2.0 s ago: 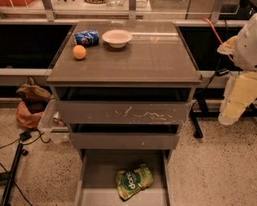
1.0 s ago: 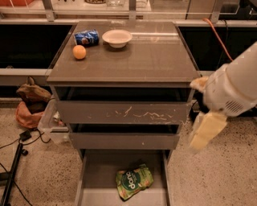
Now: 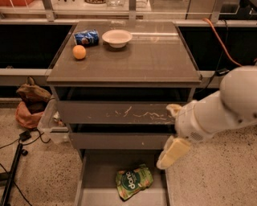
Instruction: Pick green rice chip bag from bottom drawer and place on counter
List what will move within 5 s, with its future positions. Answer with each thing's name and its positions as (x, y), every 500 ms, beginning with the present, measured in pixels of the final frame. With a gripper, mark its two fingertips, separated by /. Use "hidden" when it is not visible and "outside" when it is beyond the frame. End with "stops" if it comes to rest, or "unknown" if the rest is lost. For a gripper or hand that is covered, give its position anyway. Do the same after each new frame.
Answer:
robot gripper: (167, 107)/(160, 167) (152, 124)/(143, 176) (143, 134)/(133, 181) (141, 137)/(131, 184) (141, 142)/(130, 186) (142, 148)/(130, 188) (143, 153)/(130, 190) (143, 155)/(131, 190) (144, 157)/(133, 191) (144, 159)/(132, 191) (140, 160)/(129, 192)

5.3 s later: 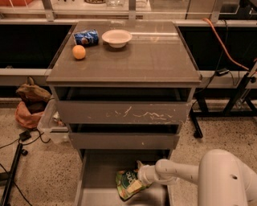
green rice chip bag: (134, 181) (134, 181) (134, 181) (134, 181) (134, 181) (133, 181) (133, 181) (133, 179) (135, 173) (133, 164) (134, 162)
robot gripper: (138, 161)/(127, 192) (136, 162)/(127, 191) (137, 160)/(129, 189) (140, 161)/(132, 192) (140, 162)/(132, 192) (138, 163)/(132, 191) (135, 167)/(130, 189) (135, 168)/(130, 185) (135, 165)/(132, 178) (132, 156)/(130, 169) (132, 155)/(129, 168)

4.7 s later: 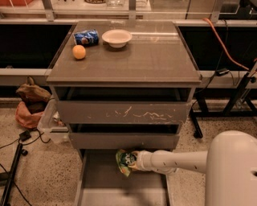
green rice chip bag: (133, 161) (134, 163) (134, 162) (135, 158) (135, 155) (130, 145) (122, 128) (121, 120) (121, 102) (120, 84) (124, 65)
robot gripper: (132, 153)/(129, 167) (133, 156)/(130, 169) (133, 154)/(130, 168) (134, 151)/(131, 165) (135, 148)/(132, 163) (128, 136)/(126, 153) (118, 120)/(118, 138) (116, 113)/(117, 131) (115, 95)/(118, 115) (114, 78)/(118, 98) (119, 58)/(123, 77)

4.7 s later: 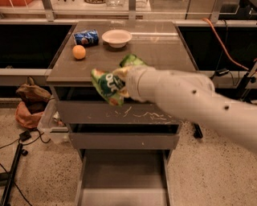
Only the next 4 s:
green rice chip bag: (120, 78) (126, 58) (132, 51) (136, 51) (136, 50) (138, 51) (143, 51) stops
robot gripper: (113, 72)/(118, 93) (122, 50)/(125, 70) (129, 42)/(130, 61) (134, 42)/(132, 60) (134, 42)/(132, 59) (135, 37)/(132, 62) (141, 23)/(132, 72) (144, 18)/(136, 70) (153, 2)/(147, 64)

